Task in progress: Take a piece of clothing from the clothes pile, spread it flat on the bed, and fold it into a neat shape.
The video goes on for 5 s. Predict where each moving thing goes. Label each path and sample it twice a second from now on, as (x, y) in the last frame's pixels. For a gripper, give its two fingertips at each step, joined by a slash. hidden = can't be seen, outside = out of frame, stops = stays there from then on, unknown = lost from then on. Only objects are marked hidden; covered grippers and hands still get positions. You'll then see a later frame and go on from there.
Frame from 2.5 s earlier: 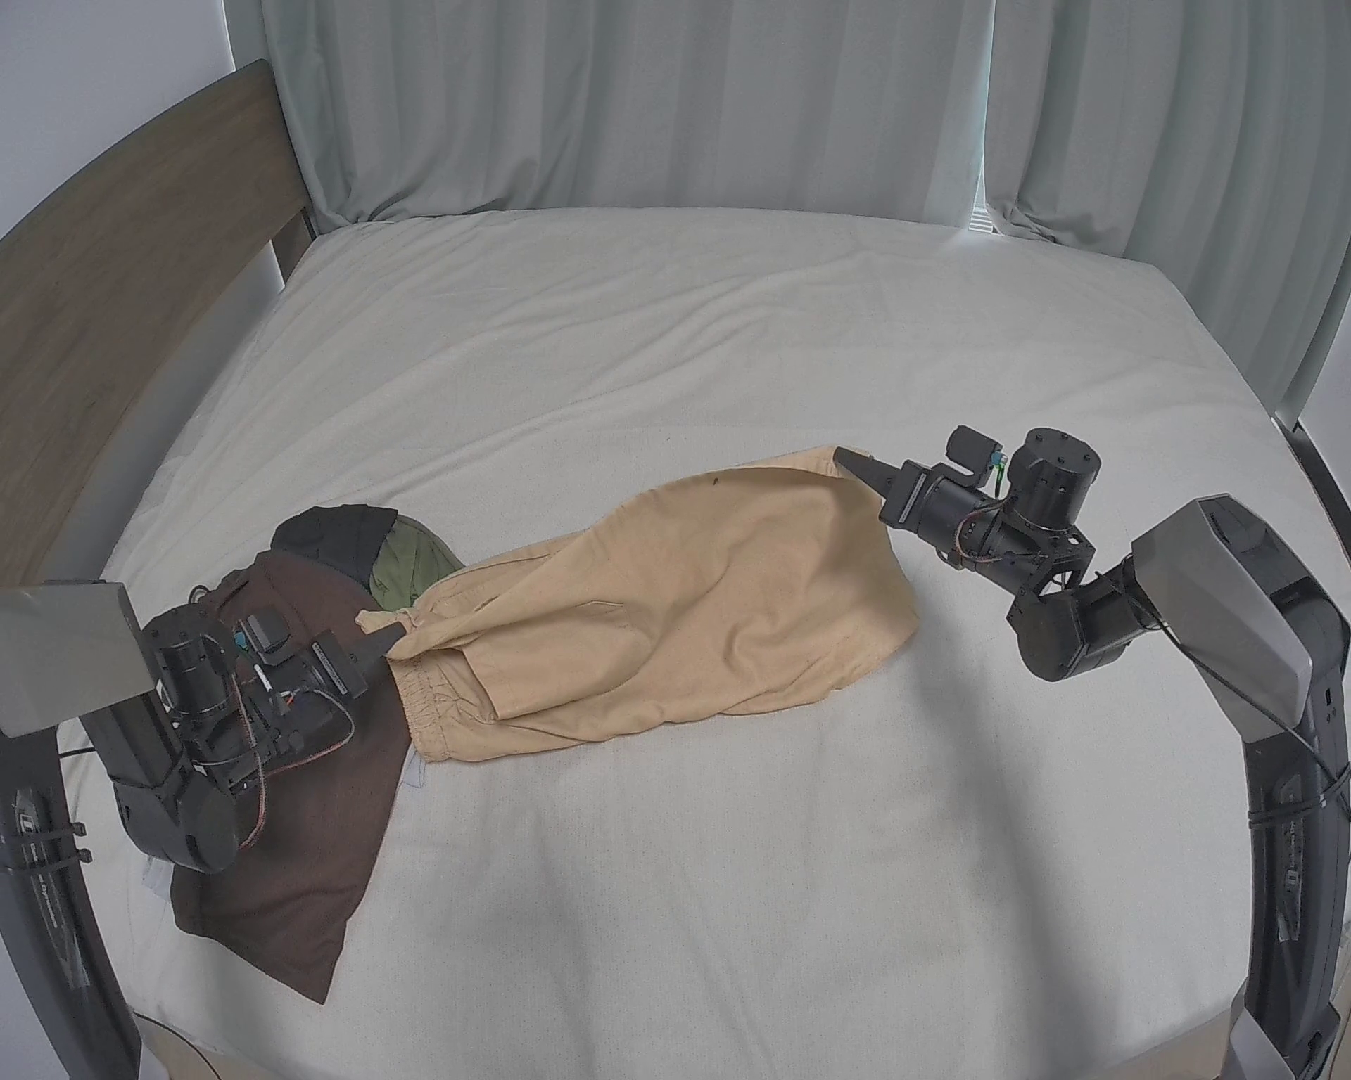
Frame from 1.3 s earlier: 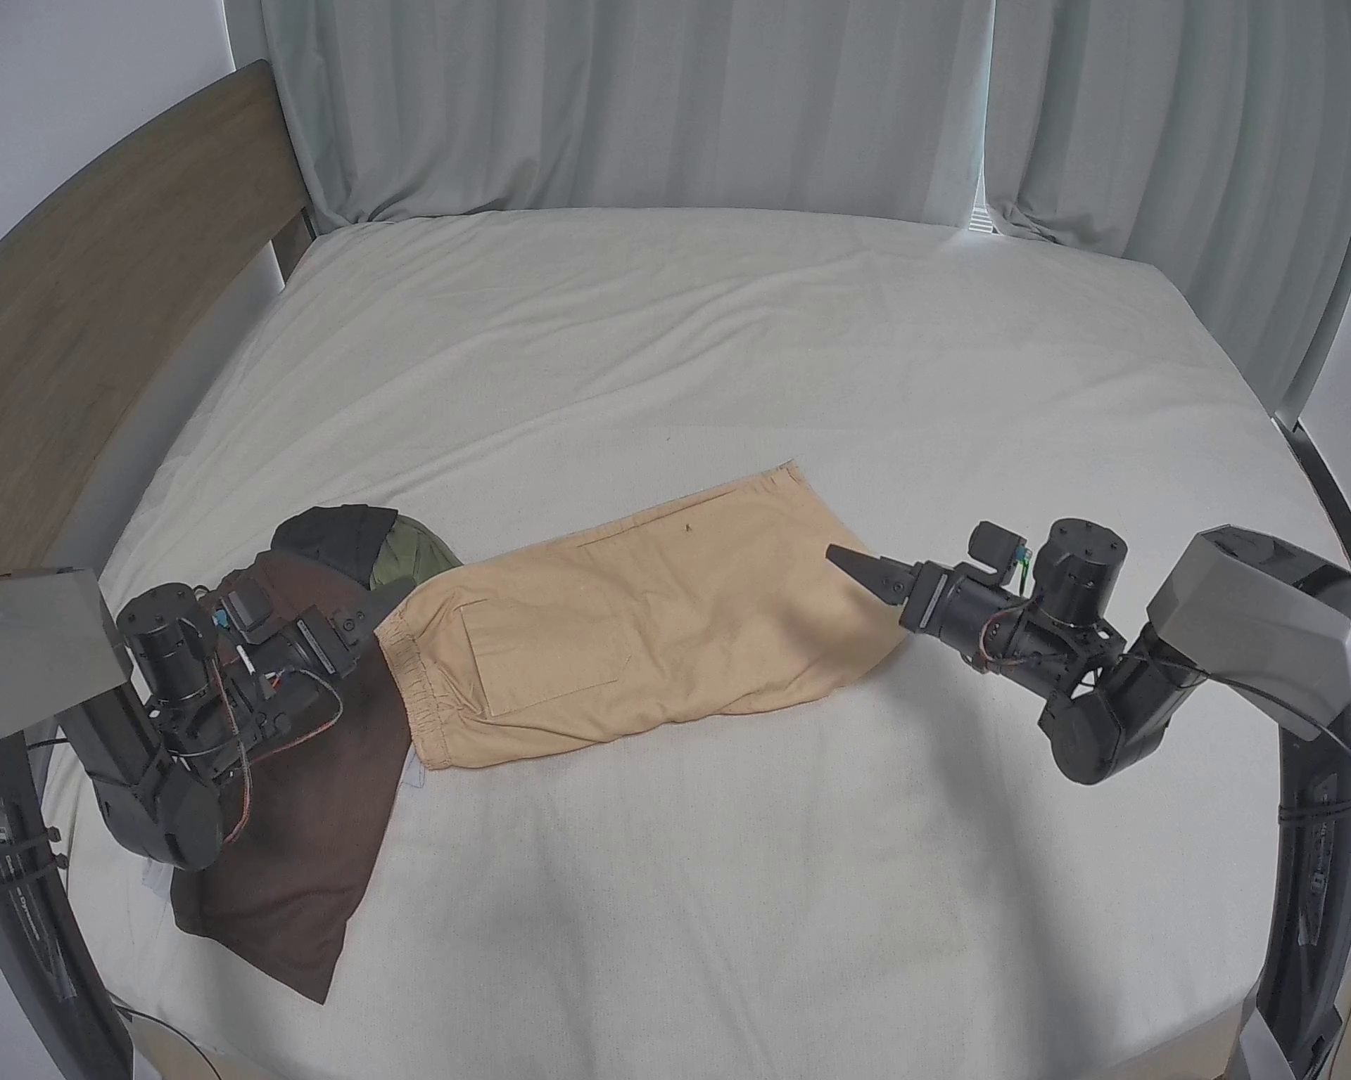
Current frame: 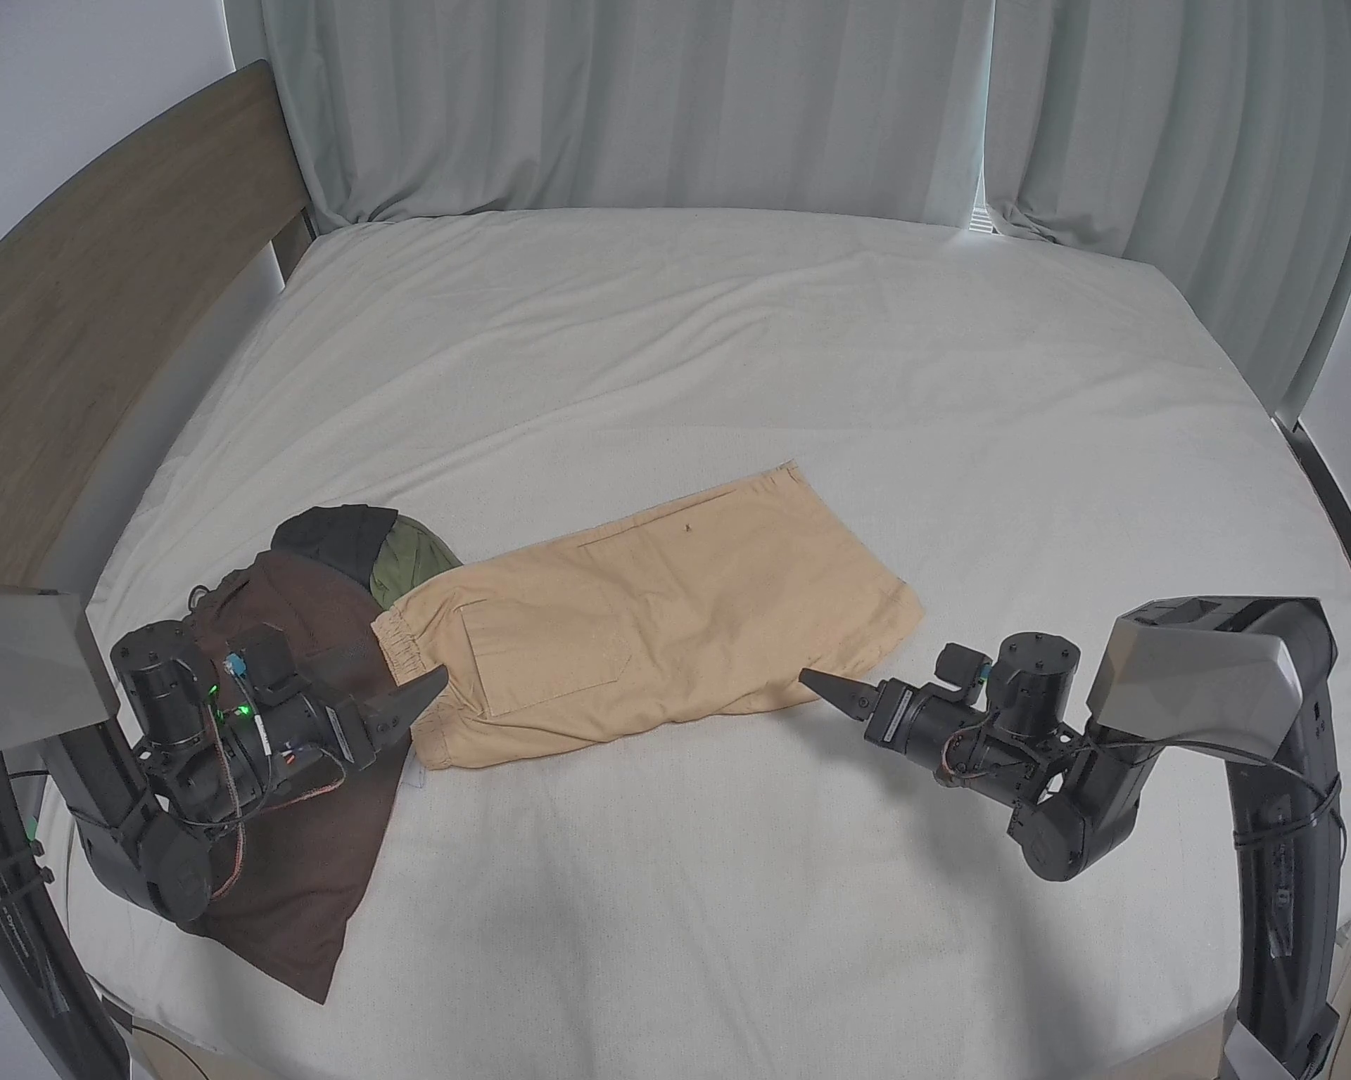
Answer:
tan shorts: (652, 622) (652, 622) (652, 622) (652, 622) (659, 630) (681, 655) (728, 707) (765, 751) stops
robot's left gripper: (368, 646)/(443, 676) (368, 648)/(444, 677) (371, 652)/(446, 680) (374, 655)/(449, 683) (376, 661)/(451, 688) (385, 668)/(460, 696) (387, 672)/(461, 700) (389, 677)/(463, 706) (391, 678)/(464, 706) (396, 677)/(468, 708) (396, 686)/(466, 723)
robot's right gripper: (805, 671)/(858, 690) (770, 666)/(822, 690) (744, 643)/(791, 673) (746, 644)/(786, 670) (773, 666)/(776, 668) (812, 694)/(816, 696) (865, 765)/(869, 767) (918, 816)/(922, 818) (874, 862)/(947, 870) (819, 942)/(895, 915) (834, 871)/(871, 808)

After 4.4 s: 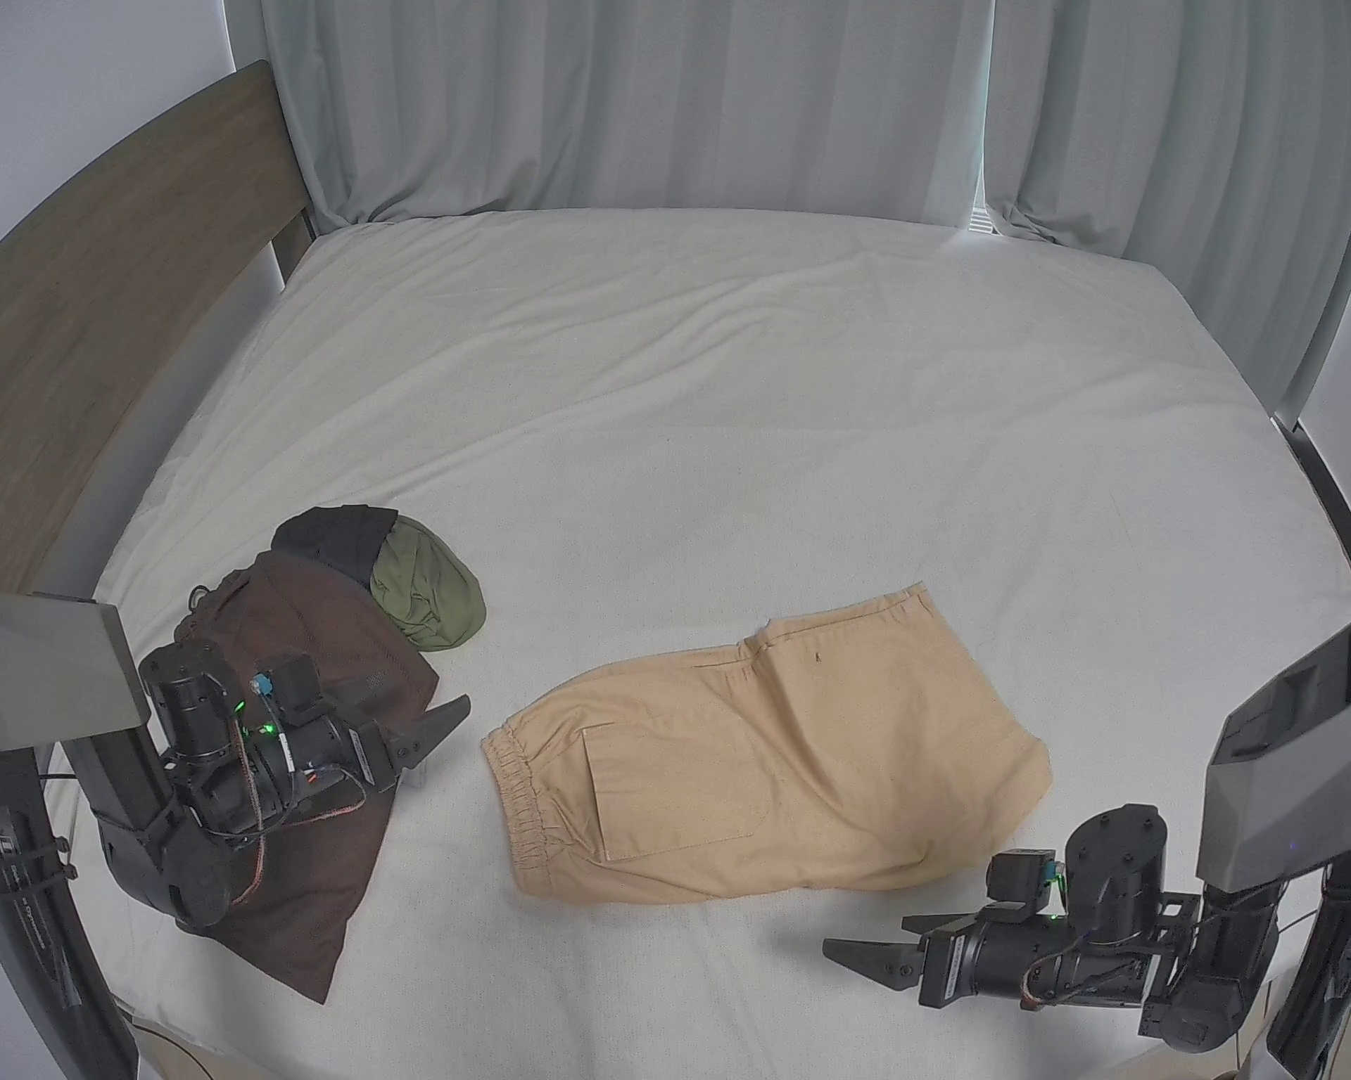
tan shorts: (770, 759) (770, 759) (770, 759) (770, 759) (770, 759) (770, 759) (770, 759) (770, 760) (768, 762) (758, 766) (738, 773)
robot's left gripper: (394, 676)/(467, 705) (397, 689)/(468, 724) (399, 699)/(468, 741) (417, 729)/(485, 774) (430, 769)/(495, 805) (444, 796)/(507, 820) (471, 820)/(532, 832) (514, 806)/(579, 809) (553, 794)/(606, 788) (565, 818)/(573, 817) (530, 817)/(538, 816)
robot's right gripper: (828, 941)/(905, 919) (816, 893)/(864, 838) (958, 836)/(951, 743) (1005, 730)/(1008, 666) (990, 725)/(1002, 668) (977, 737)/(997, 679) (976, 741)/(996, 684) (977, 742)/(997, 684) (978, 741)/(998, 684) (976, 746)/(995, 687) (973, 753)/(993, 693)

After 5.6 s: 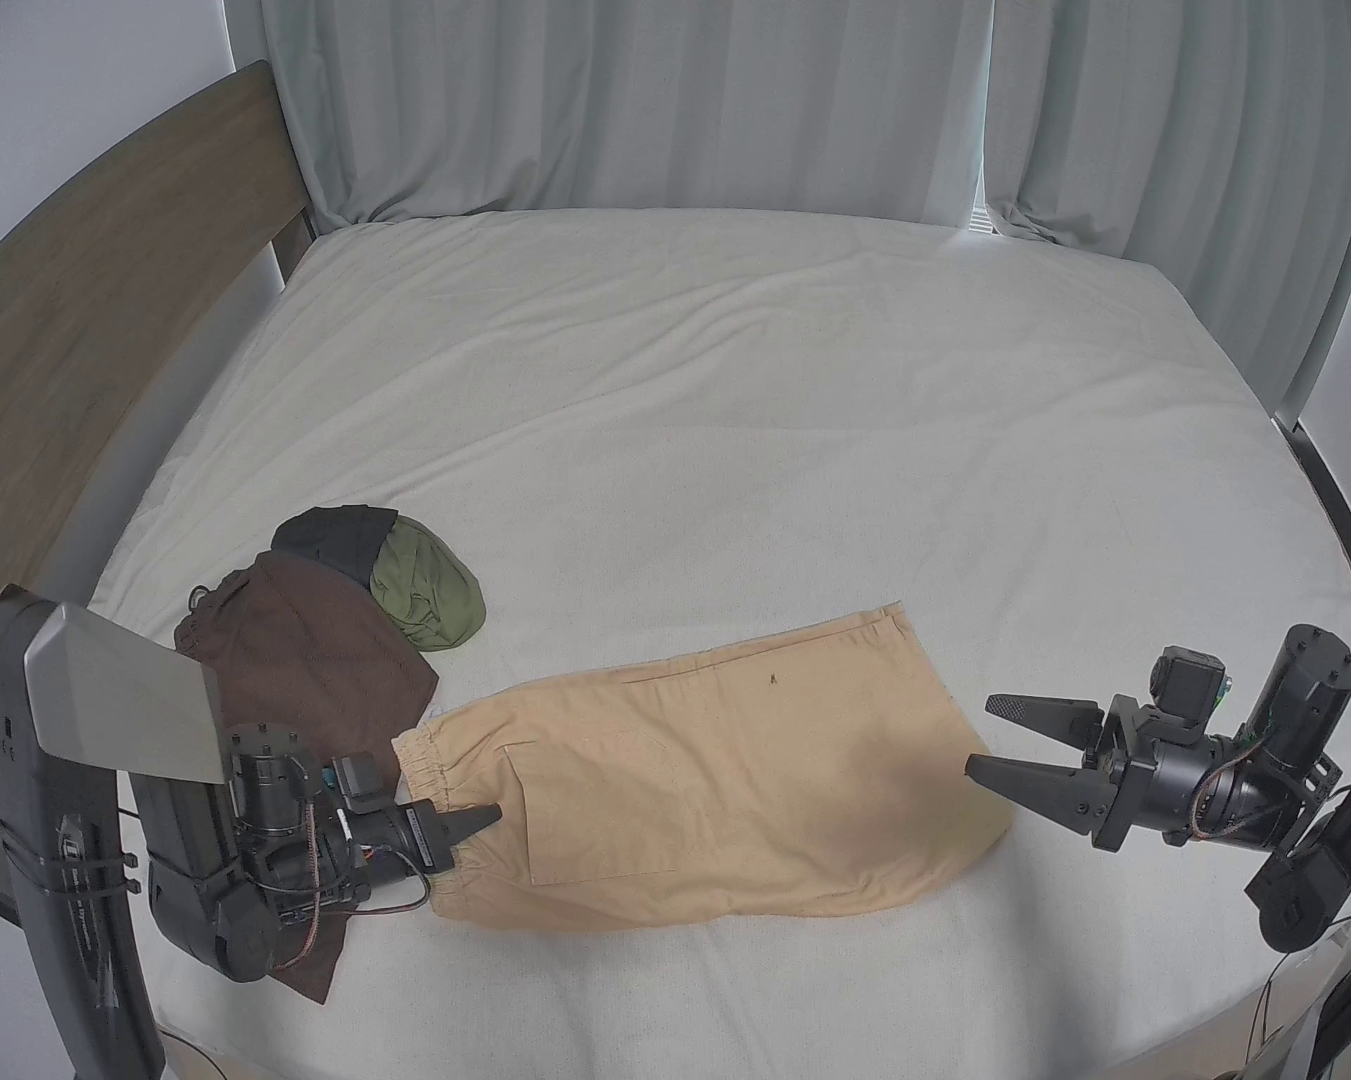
tan shorts: (713, 781) (689, 789) (659, 799) (624, 809) (605, 813) (623, 809) (659, 802) (684, 798) (713, 796) (724, 797) (729, 800)
robot's left gripper: (490, 815)/(497, 814) (465, 818)/(472, 817) (428, 823)/(434, 823) (390, 822)/(396, 822) (363, 827)/(368, 827) (417, 807)/(423, 807) (511, 761)/(517, 761) (569, 735)/(576, 734) (648, 718)/(656, 717) (704, 737)/(712, 735) (737, 755)/(745, 753)

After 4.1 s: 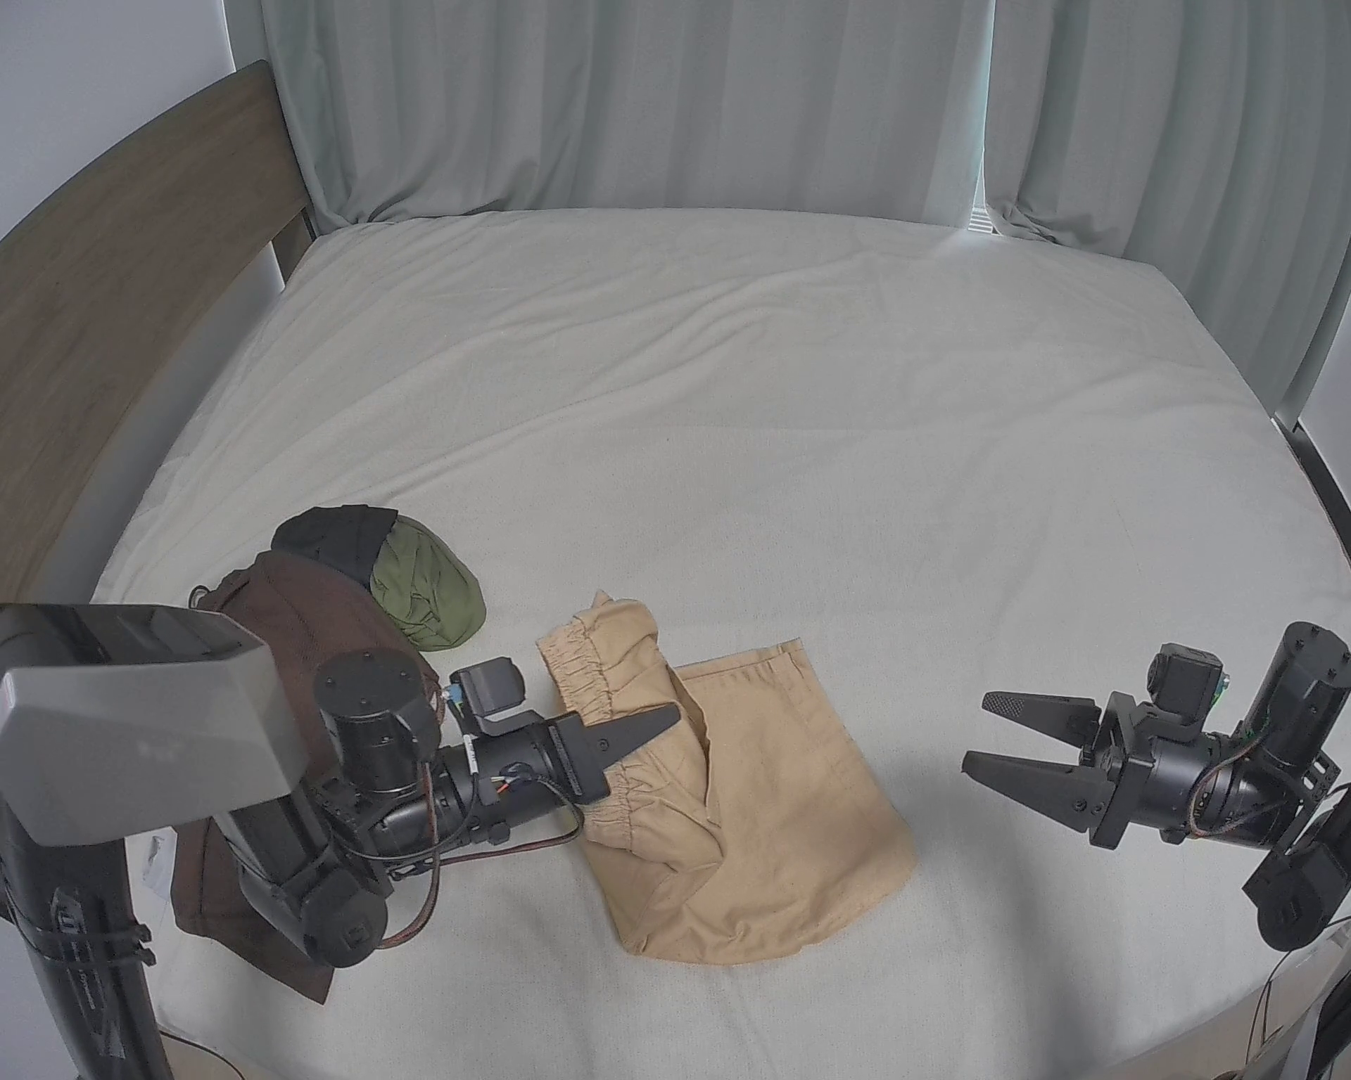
robot's left gripper: (667, 717)/(676, 715) (712, 740)/(720, 738) (739, 758)/(747, 756) (720, 770)/(785, 760) (695, 777)/(768, 778) (596, 780)/(676, 811) (463, 738)/(541, 771) (390, 704)/(454, 771) (345, 680)/(392, 769) (337, 674)/(385, 766) (345, 686)/(392, 781)
robot's right gripper: (968, 758)/(988, 698) (980, 741)/(1000, 686) (980, 741)/(999, 683) (984, 734)/(1002, 675) (983, 738)/(1002, 679) (982, 743)/(1001, 683) (980, 752)/(1000, 693) (970, 764)/(992, 709) (899, 760)/(947, 728) (874, 782)/(931, 761) (864, 808)/(920, 805)

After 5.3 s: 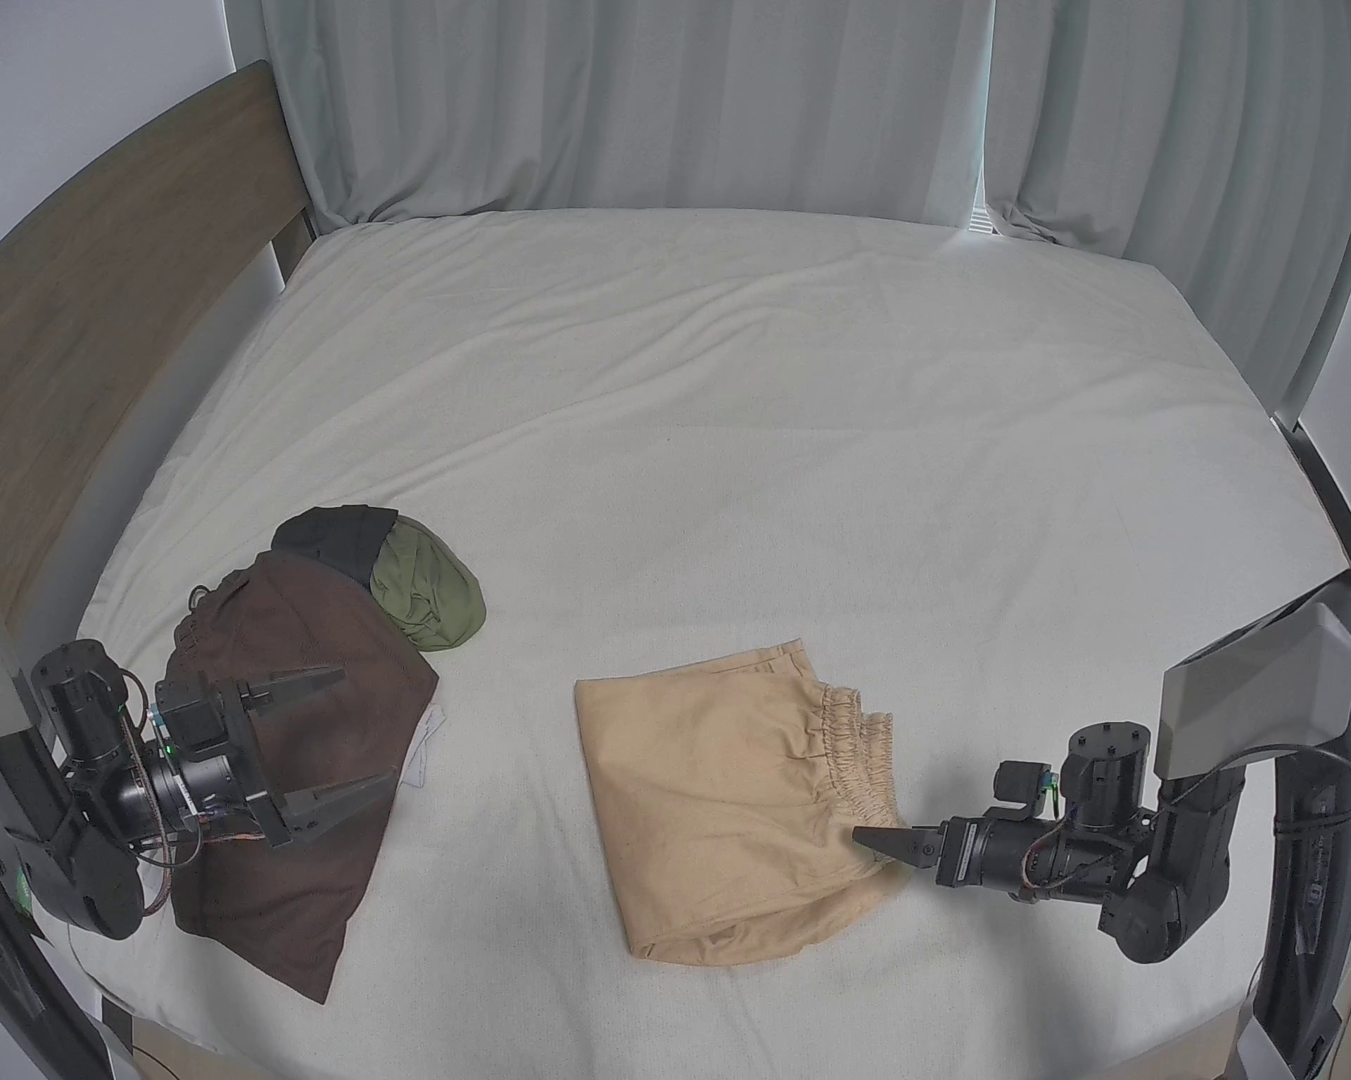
tan shorts: (739, 806) (739, 806) (739, 806) (737, 804) (737, 808) (754, 797) (766, 772) (768, 707) (760, 621) (745, 563) (733, 540)
robot's left gripper: (344, 676)/(391, 773) (348, 677)/(395, 777) (349, 681)/(396, 781) (349, 686)/(396, 785) (349, 686)/(396, 785) (347, 685)/(394, 786) (346, 694)/(393, 796) (351, 703)/(398, 806) (355, 707)/(402, 812) stops
robot's right gripper: (857, 828)/(913, 826) (845, 839)/(902, 840) (823, 822)/(877, 832) (841, 832)/(853, 833) (835, 834)/(847, 835) (836, 793)/(847, 792) (833, 735)/(843, 734) (824, 658)/(834, 657) (819, 555)/(827, 557) (802, 490)/(810, 495) (778, 458)/(787, 464)

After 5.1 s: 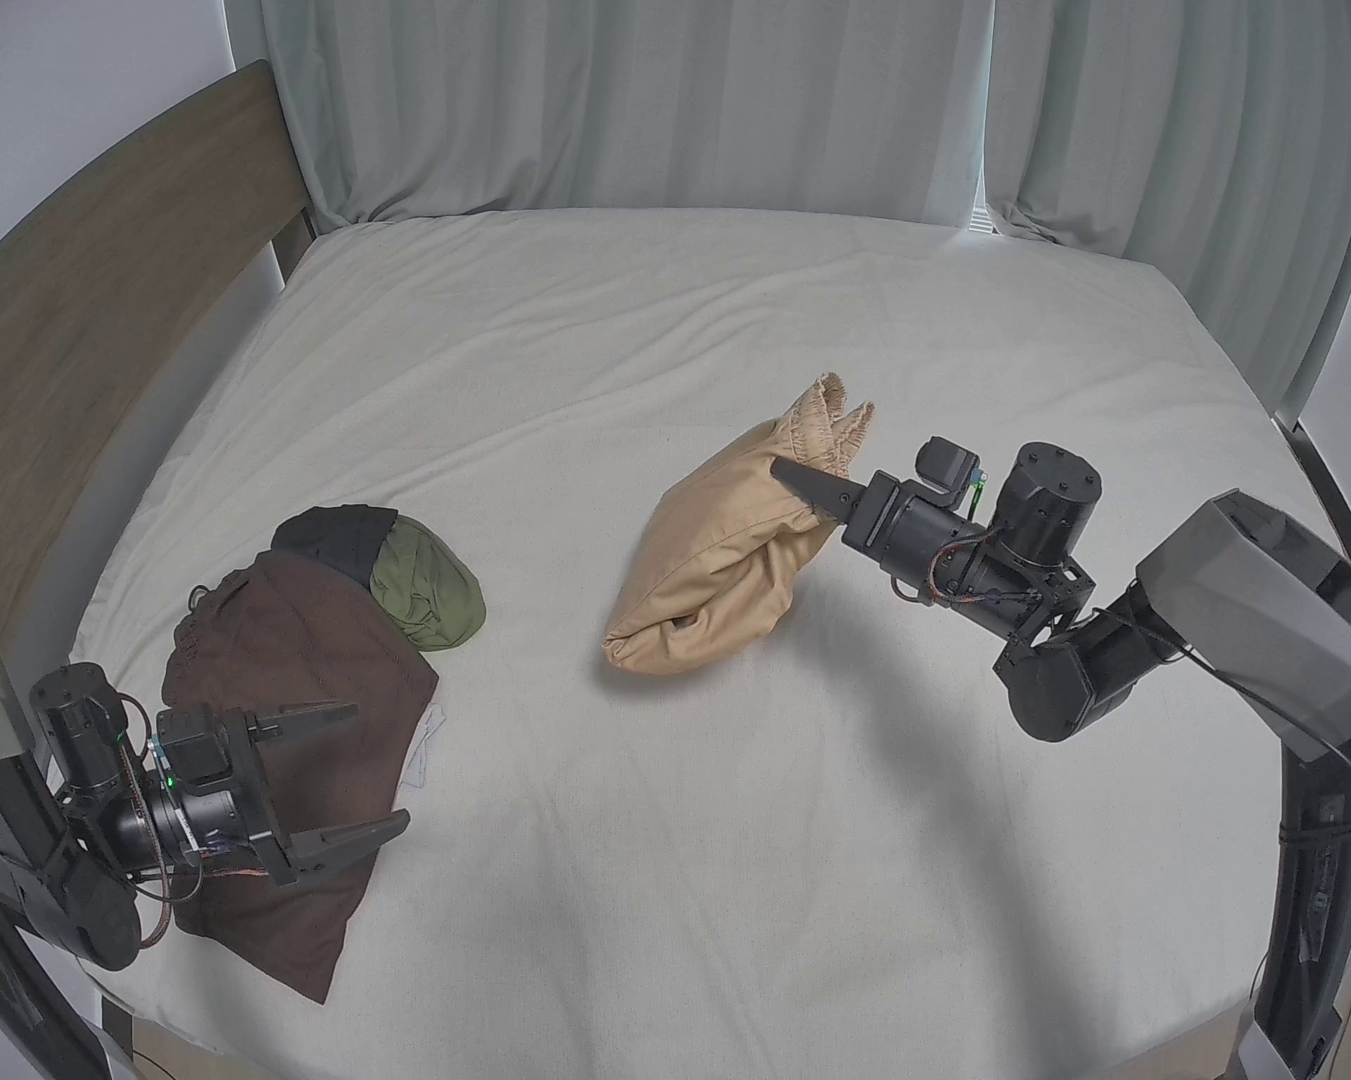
tan shorts: (730, 536) (729, 537) (720, 504) (730, 528) (745, 568) (756, 597) (760, 603) stops
robot's left gripper: (357, 711)/(403, 816) (358, 715)/(405, 819) (363, 719)/(410, 824) (364, 725)/(410, 830) (365, 728)/(411, 834) (367, 728)/(413, 835) (367, 727)/(413, 834) (367, 728)/(413, 835) (367, 728)/(413, 835) (368, 731)/(413, 837) (386, 749)/(427, 861)
robot's right gripper: (778, 462)/(787, 468) (774, 470)/(783, 476) (764, 419)/(772, 426) (783, 490)/(792, 496) (825, 565)/(834, 570) (824, 585)/(849, 595) (814, 710)/(868, 704) (749, 714)/(803, 698) (788, 553)/(832, 565) (789, 625)/(837, 629) (822, 577)/(871, 580)

